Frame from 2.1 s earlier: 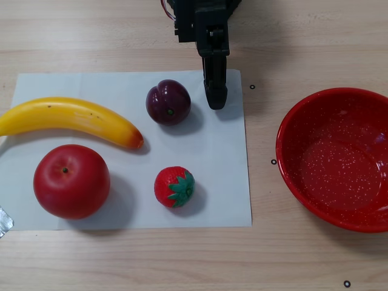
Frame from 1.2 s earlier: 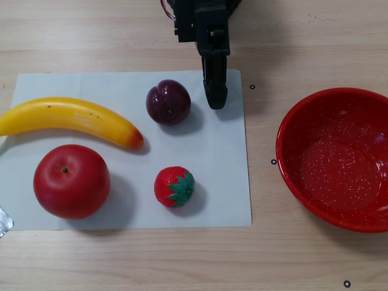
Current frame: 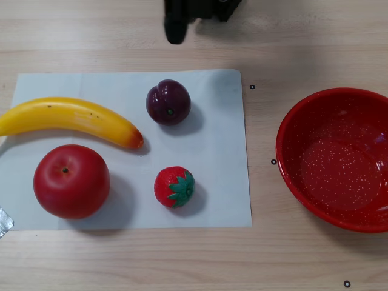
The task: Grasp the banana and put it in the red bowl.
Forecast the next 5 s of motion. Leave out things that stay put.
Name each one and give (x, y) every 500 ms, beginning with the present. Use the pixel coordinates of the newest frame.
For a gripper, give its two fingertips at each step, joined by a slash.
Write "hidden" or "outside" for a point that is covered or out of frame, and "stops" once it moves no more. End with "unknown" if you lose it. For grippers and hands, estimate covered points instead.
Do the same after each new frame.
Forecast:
yellow banana: (63, 115) (63, 115) (63, 115) (63, 115) (63, 115) (63, 115) (63, 115) (63, 115) (62, 114) (61, 112) (50, 95)
black gripper: (174, 40)/(177, 43) (126, 47)/(125, 50) (84, 58)/(78, 61) (68, 71)/(57, 87) (71, 55)/(48, 116) (74, 69)/(51, 135) (74, 81)/(53, 146) (73, 92)/(53, 152) (70, 93)/(53, 145) (67, 94)/(52, 139) (59, 80)/(44, 119)

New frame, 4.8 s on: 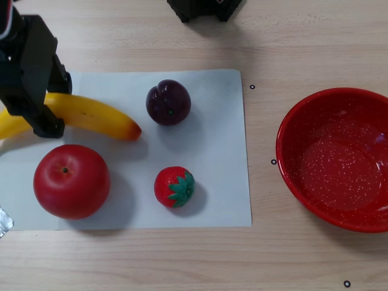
yellow banana: (60, 112) (35, 70) (74, 71) (189, 88) (298, 61) (346, 61) (362, 115) (370, 136) (369, 152) (363, 146) (364, 145)
black gripper: (65, 95)/(52, 135) (50, 57)/(32, 95) (83, 62)/(75, 96) (178, 73)/(196, 113) (271, 47)/(308, 83) (315, 50)/(356, 83) (335, 106)/(379, 136) (339, 133)/(385, 155) (329, 137)/(378, 158) (332, 127)/(369, 143) (306, 117)/(316, 120)

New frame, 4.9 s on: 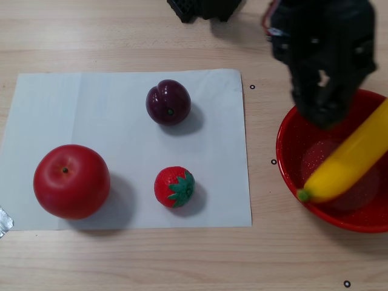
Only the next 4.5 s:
black gripper: (319, 123)/(330, 125) (255, 94)/(263, 98) (222, 99)/(229, 104) (215, 110)/(219, 115) (215, 116)/(219, 121) (216, 112)/(219, 116) (216, 108)/(220, 111) (217, 105)/(221, 108) stops

